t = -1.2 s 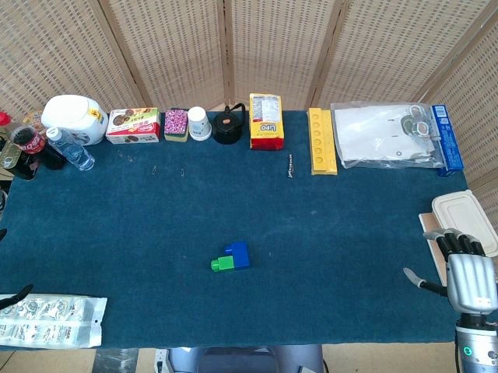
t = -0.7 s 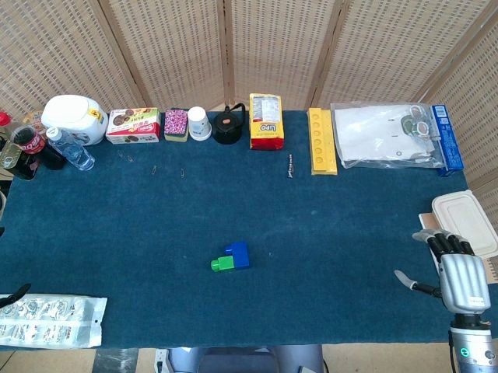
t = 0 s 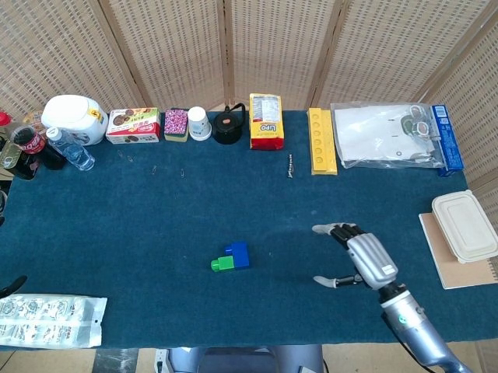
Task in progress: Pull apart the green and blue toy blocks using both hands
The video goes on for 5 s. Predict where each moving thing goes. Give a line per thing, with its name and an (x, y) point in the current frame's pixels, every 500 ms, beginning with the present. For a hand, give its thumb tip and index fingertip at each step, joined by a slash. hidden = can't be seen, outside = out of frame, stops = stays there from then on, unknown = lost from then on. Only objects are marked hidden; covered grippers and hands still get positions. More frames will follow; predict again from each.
green toy block: (223, 263) (223, 263) (223, 263) (223, 263) (222, 263) (221, 263) (226, 265) (234, 263) (236, 259) (233, 258) (230, 259)
blue toy block: (238, 255) (238, 255) (238, 255) (238, 255) (238, 255) (237, 256) (242, 256) (252, 255) (254, 256) (251, 257) (249, 257)
left robot hand: (26, 277)/(4, 218) (22, 274)/(1, 216) (15, 278)/(0, 219) (7, 281)/(0, 223) outside outside (15, 282)/(0, 226) (80, 271)/(88, 223) (147, 260)/(168, 224) (189, 264)/(216, 232) (212, 268)/(239, 239)
right robot hand: (314, 278)/(313, 228) (268, 280)/(260, 231) (257, 276)/(247, 230) (252, 275)/(242, 231) (245, 273)/(240, 236) (237, 271)/(238, 241) (243, 271)/(241, 240) (252, 271)/(254, 239) (254, 269)/(257, 237) (251, 269)/(254, 236) (248, 269)/(252, 236)

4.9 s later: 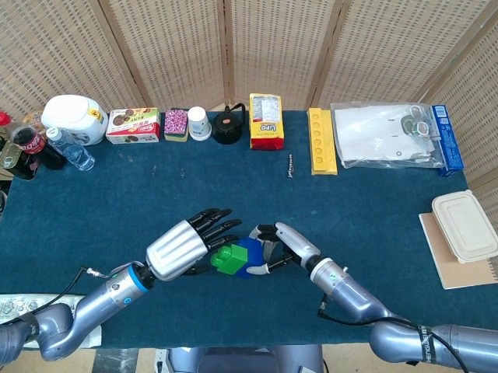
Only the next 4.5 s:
green toy block: (230, 259) (232, 258) (230, 256) (193, 247) (155, 241) (153, 241) (171, 238) (168, 223) (167, 216) (167, 216)
blue toy block: (248, 257) (251, 256) (251, 255) (259, 246) (269, 243) (276, 242) (269, 239) stops
left robot hand: (210, 267)/(238, 238) (220, 269)/(244, 246) (219, 266)/(240, 244) (183, 258)/(202, 234) (147, 253)/(162, 228) (145, 253)/(160, 227) (165, 251)/(184, 221) (148, 246)/(167, 202) (90, 258)/(91, 206) (31, 276)/(14, 221)
right robot hand: (247, 270)/(251, 236) (250, 268)/(254, 235) (252, 267)/(255, 234) (261, 257)/(265, 226) (270, 256)/(274, 225) (280, 258)/(279, 224) (283, 255)/(277, 211) (304, 240)/(303, 196) (340, 243)/(344, 204) (373, 256)/(381, 221)

